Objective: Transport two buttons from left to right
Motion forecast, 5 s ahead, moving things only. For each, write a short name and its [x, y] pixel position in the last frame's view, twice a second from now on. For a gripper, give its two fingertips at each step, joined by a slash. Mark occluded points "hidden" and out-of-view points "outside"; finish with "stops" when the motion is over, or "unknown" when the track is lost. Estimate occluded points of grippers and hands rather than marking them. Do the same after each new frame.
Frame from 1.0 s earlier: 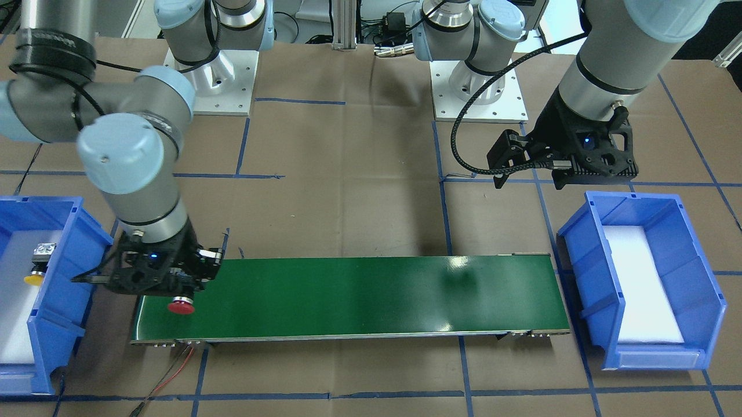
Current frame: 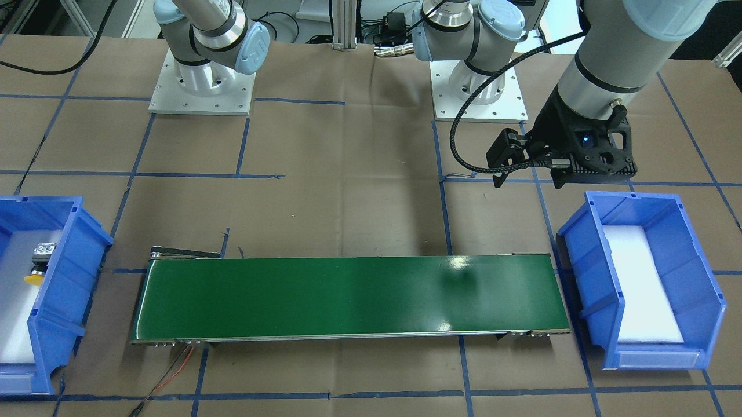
robot's left gripper: [553, 185]/[498, 184] [551, 185]/[497, 183] [550, 184]/[496, 183] [550, 184]/[496, 183] [550, 184]/[496, 183] [550, 182]/[496, 180] [550, 181]/[496, 180] [549, 181]/[496, 180] [545, 179]/[493, 176] [545, 177]/[493, 174] [545, 173]/[493, 168]
robot's right gripper: outside outside [18, 317]/outside [28, 313]/[5, 317] [33, 308]/outside [19, 306]/outside outside [60, 227]/outside [132, 188]/[64, 189] [195, 154]/[134, 151] [201, 153]/[140, 150]

